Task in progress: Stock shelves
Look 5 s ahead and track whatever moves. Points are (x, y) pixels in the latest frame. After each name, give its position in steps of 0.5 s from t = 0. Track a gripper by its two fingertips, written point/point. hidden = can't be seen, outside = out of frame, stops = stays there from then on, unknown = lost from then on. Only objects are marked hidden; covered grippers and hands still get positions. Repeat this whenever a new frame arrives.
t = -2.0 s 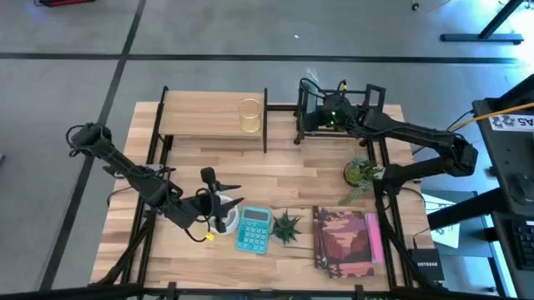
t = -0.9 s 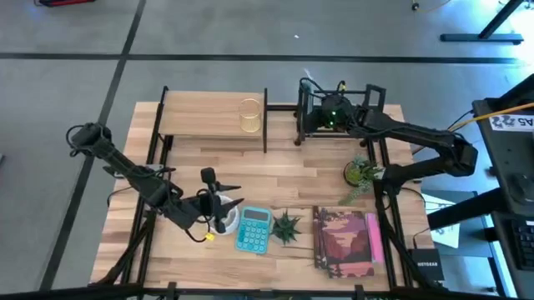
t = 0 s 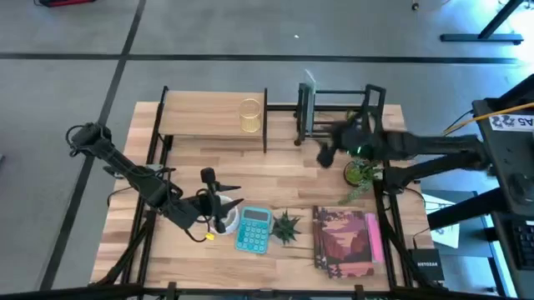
pink and maroon landscape book: (347, 244) (347, 244) (347, 244) (346, 242) (342, 233) (337, 222) (337, 220) (341, 218) (334, 211) (328, 199) (323, 188)
right gripper: (316, 142)/(321, 127) (317, 195)/(326, 188) (326, 228)/(336, 223) (337, 234)/(346, 230) (336, 228)/(346, 225) (330, 221)/(340, 220) (327, 218)/(337, 220) (328, 215)/(337, 218) (324, 213)/(334, 216) (322, 216)/(335, 218) (321, 207)/(335, 212)

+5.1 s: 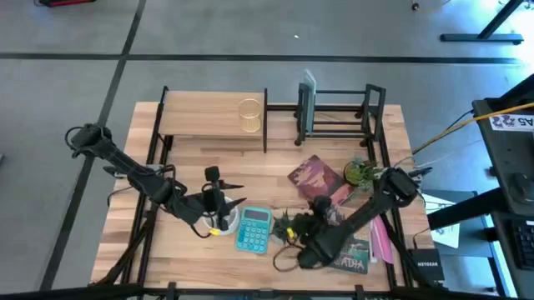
pink and maroon landscape book: (322, 187) (322, 187) (322, 187) (322, 185) (319, 159) (334, 118) (341, 98) (322, 98) (323, 100) (323, 100) (318, 101)
spiky succulent in gray pot: (285, 227) (285, 224) (286, 213) stops
right gripper: (321, 205)/(335, 210) (325, 199)/(336, 206) (330, 196)/(339, 202) (334, 194)/(338, 198) (332, 171)/(335, 172) (338, 134)/(341, 133) (339, 115)/(342, 114) (322, 112)/(325, 111) (321, 112)/(325, 110) (320, 112)/(324, 111) (315, 115)/(319, 113)

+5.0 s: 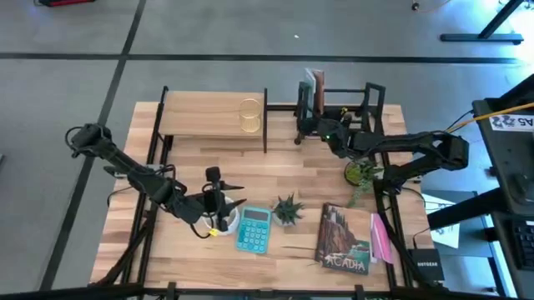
right gripper: (315, 115)/(319, 113) (311, 117)/(315, 115) (310, 118)/(314, 116) (310, 119)/(316, 114) (310, 121)/(318, 112) (314, 123)/(322, 111) (313, 123)/(318, 114) (309, 122)/(311, 115) (309, 122)/(311, 115) (312, 122)/(314, 115) (306, 125)/(308, 119)

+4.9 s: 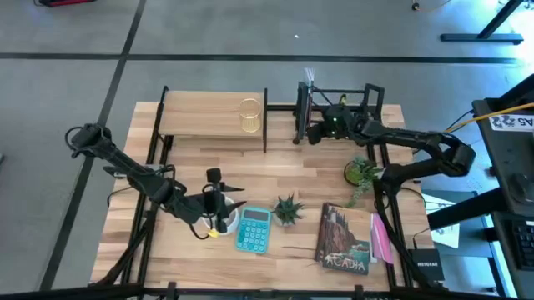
spiky succulent in gray pot: (287, 211) (287, 211) (287, 211) (287, 211) (287, 211) (287, 211) (287, 211) (287, 211) (286, 211) (282, 207) (274, 196)
white round pen holder: (221, 215) (221, 215) (221, 215) (221, 215) (221, 215) (221, 215) (212, 211) (204, 208) stops
left gripper: (245, 189)/(247, 201) (245, 189)/(247, 201) (245, 189)/(247, 201) (245, 189)/(247, 201) (252, 198)/(250, 210) (266, 206)/(262, 218) (269, 208)/(264, 220) (271, 208)/(266, 220) (276, 206)/(272, 219) (277, 203)/(275, 215) (275, 193)/(272, 207)
right gripper: (307, 125)/(310, 119) (302, 126)/(305, 119) (306, 138)/(308, 129) (308, 176)/(311, 172) (309, 219)/(310, 206) (299, 223)/(299, 207) (295, 221)/(294, 206) (292, 221)/(291, 206) (288, 220)/(287, 205) (281, 215)/(279, 200) (266, 203)/(265, 189)

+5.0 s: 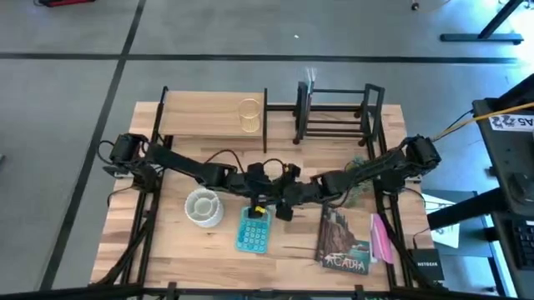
spiky succulent in gray pot: (274, 196) (274, 195) (274, 194) (271, 192) (262, 183) (251, 171) (249, 158) (249, 153) stops
left gripper: (275, 193)/(272, 207) (271, 188)/(269, 203) (268, 191)/(265, 205) (268, 188)/(266, 203) (259, 180)/(257, 194) (248, 168)/(249, 182) (243, 158)/(248, 170) (241, 153)/(248, 166) (239, 152)/(248, 163) (232, 164)/(239, 174) (228, 165)/(235, 176)
right gripper: (266, 203)/(265, 189) (268, 203)/(268, 188) (275, 205)/(274, 189) (268, 202)/(267, 186) (259, 193)/(258, 178) (249, 180)/(249, 166) (244, 168)/(248, 155) (243, 164)/(249, 152) (250, 172)/(255, 162) (247, 169)/(253, 159) (245, 165)/(252, 156)

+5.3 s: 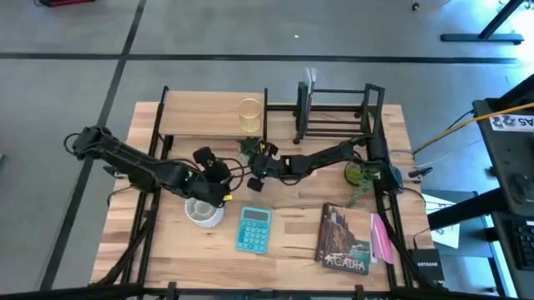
Acadia book: (344, 238) (344, 238) (344, 238) (344, 238) (342, 237) (336, 235) (331, 233) (322, 231) (309, 228) (305, 227) (304, 227)
left gripper: (225, 166)/(233, 177) (225, 166)/(233, 177) (236, 183)/(242, 194) (261, 204)/(264, 218) (276, 208)/(277, 227) (278, 208)/(279, 227) (281, 208)/(281, 227) stops
right gripper: (244, 163)/(251, 153) (251, 175)/(256, 164) (300, 215)/(309, 209) (339, 234)/(350, 230) (354, 246)/(365, 243) (349, 244)/(357, 241) (344, 243)/(349, 239) (335, 239)/(340, 235) (322, 234)/(327, 230) (318, 230)/(323, 227) (317, 228)/(322, 225)

